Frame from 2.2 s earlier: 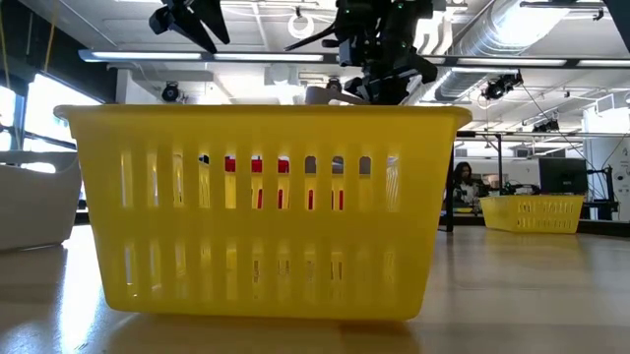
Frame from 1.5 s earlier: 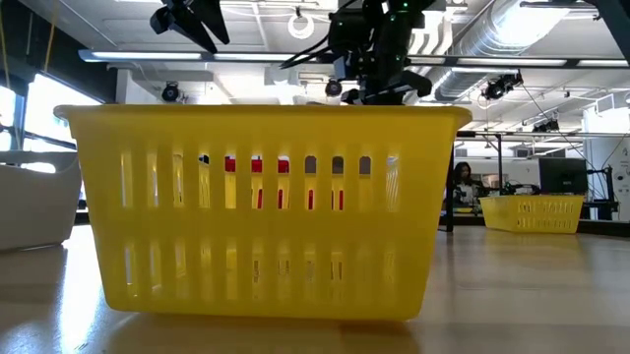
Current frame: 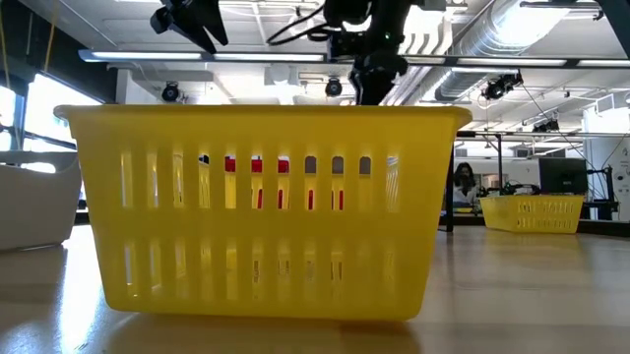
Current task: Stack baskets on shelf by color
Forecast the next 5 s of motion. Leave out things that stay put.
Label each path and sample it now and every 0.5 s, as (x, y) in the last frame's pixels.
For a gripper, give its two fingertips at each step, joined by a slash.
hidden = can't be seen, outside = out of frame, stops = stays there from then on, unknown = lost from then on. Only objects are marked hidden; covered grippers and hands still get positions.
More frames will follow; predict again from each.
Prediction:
yellow slotted basket: (532, 213) (532, 213) (532, 213) (532, 213) (532, 213) (532, 213) (532, 213) (532, 213) (533, 210) (533, 185) (515, 132)
robot's right gripper: (360, 124)/(358, 124) (394, 115)/(395, 116) (436, 88)/(438, 88) (483, 108)/(484, 109) (509, 149)/(508, 151) (526, 178)/(519, 176) (530, 190)/(523, 187) (529, 201)/(522, 198) (533, 210)/(531, 209) (534, 180)/(534, 180) (503, 119)/(503, 119)

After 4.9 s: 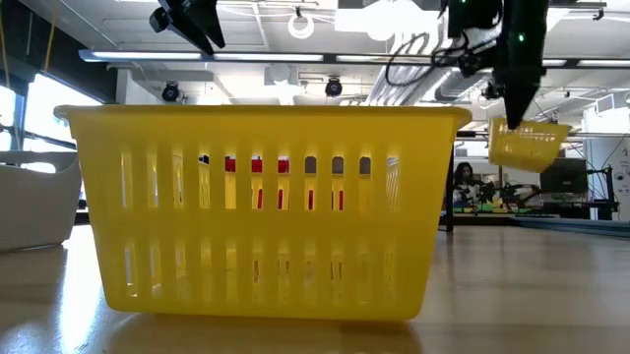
yellow slotted basket: (527, 145) (470, 82) (419, 85) hidden hidden hidden hidden hidden hidden hidden hidden
robot's left gripper: (213, 55)/(223, 49) (213, 55)/(223, 49) (213, 55)/(223, 49) (213, 55)/(223, 49) (213, 55)/(223, 49) (213, 55)/(223, 49) (214, 55)/(223, 49) (214, 55)/(223, 49) (212, 49)/(218, 36) (159, 45)/(163, 31) (100, 53)/(113, 37)
robot's right gripper: (512, 134)/(512, 134) (460, 70)/(460, 70) (411, 73)/(411, 73) (395, 102)/(395, 102) (398, 124)/(398, 124) (397, 139)/(397, 139) (398, 144)/(398, 144) (397, 144)/(396, 142) (398, 119)/(399, 118) (377, 86)/(379, 89) (356, 69)/(357, 74)

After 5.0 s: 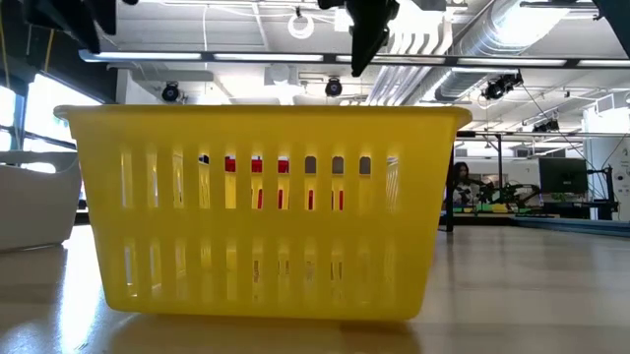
gray plastic bin: (31, 202) (31, 202) (31, 202) (31, 202) (34, 202) (43, 202) (57, 197) (81, 126) (162, 88) (231, 79) (239, 82)
robot's left gripper: (100, 53)/(113, 37) (18, 77)/(42, 68) outside outside outside outside outside (30, 132)/(30, 132) (141, 108)/(141, 108) (202, 92)/(202, 92) (209, 91)/(209, 91)
robot's right gripper: (356, 69)/(357, 74) (357, 64)/(356, 69) (357, 61)/(355, 66) (357, 61)/(355, 67) (357, 61)/(355, 66) (360, 53)/(357, 59) (358, 16)/(349, 24) outside outside outside (262, 45)/(256, 52)

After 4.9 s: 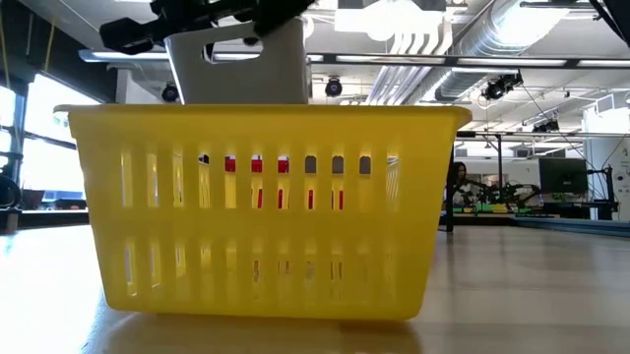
gray plastic bin: (239, 81) (239, 86) (244, 79) (243, 67) (248, 57) (270, 54) (292, 45) (304, 46) (328, 62) (337, 77) (337, 94)
robot's left gripper: (209, 91)/(209, 91) (209, 91)/(209, 91) (212, 90)/(217, 88) (217, 85)/(232, 76) (223, 76)/(233, 66) (224, 65)/(230, 54) (218, 47)/(223, 36) (211, 45)/(216, 34) (210, 47)/(215, 38) (209, 58)/(217, 50) (206, 64)/(216, 57)
robot's right gripper: (260, 28)/(252, 36) (272, 82)/(268, 87) (269, 78)/(269, 79) (270, 77)/(270, 77) (283, 75)/(283, 75) (300, 75)/(300, 75) (318, 43)/(318, 43) (344, 59)/(344, 59) (353, 78)/(353, 78) (388, 97)/(388, 97) (367, 108)/(367, 108)

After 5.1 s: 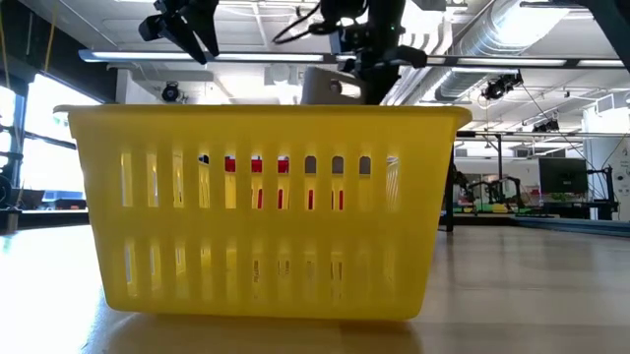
gray plastic bin: (336, 98) (334, 109) (332, 120) (330, 125) (330, 127) hidden hidden hidden hidden hidden hidden
robot's left gripper: (206, 64)/(216, 57) (206, 64)/(216, 57) (205, 64)/(216, 57) (205, 64)/(216, 58) (205, 64)/(216, 57) (206, 64)/(216, 58) (206, 64)/(216, 58) (208, 62)/(215, 54) (198, 74)/(203, 65) (208, 68)/(204, 57) (247, 48)/(242, 34)
robot's right gripper: (367, 114)/(367, 114) (367, 123)/(367, 123) (366, 136)/(366, 136) (361, 141)/(361, 141) (363, 141)/(360, 141) (362, 131)/(358, 131) (355, 120)/(353, 120) (343, 84)/(344, 89) (359, 78)/(362, 82) (360, 80)/(365, 82) (371, 68)/(377, 68)

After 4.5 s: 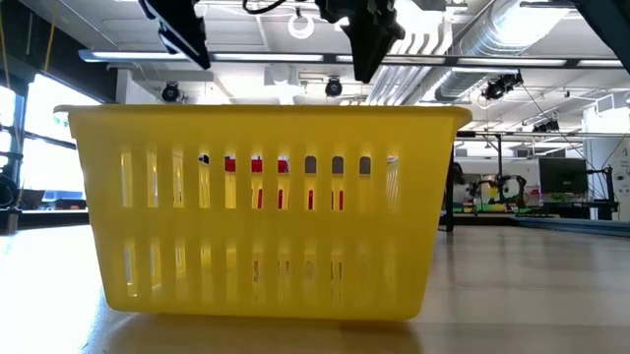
red slotted basket: (293, 222) (293, 222) (293, 222) (293, 222) (293, 222) (291, 199) (274, 129) (252, 82) (247, 101) (249, 132) (249, 159)
robot's left gripper: (208, 68)/(204, 57) (247, 48)/(242, 34) (279, 110)/(274, 103) (280, 170)/(271, 167) (272, 201)/(267, 201) (253, 184)/(253, 184) (241, 101)/(240, 101) (229, 63)/(229, 63) (227, 96)/(227, 96) (235, 117)/(235, 117) (236, 141)/(236, 141)
robot's right gripper: (360, 80)/(365, 82) (371, 68)/(377, 68) (376, 65)/(382, 65) stops

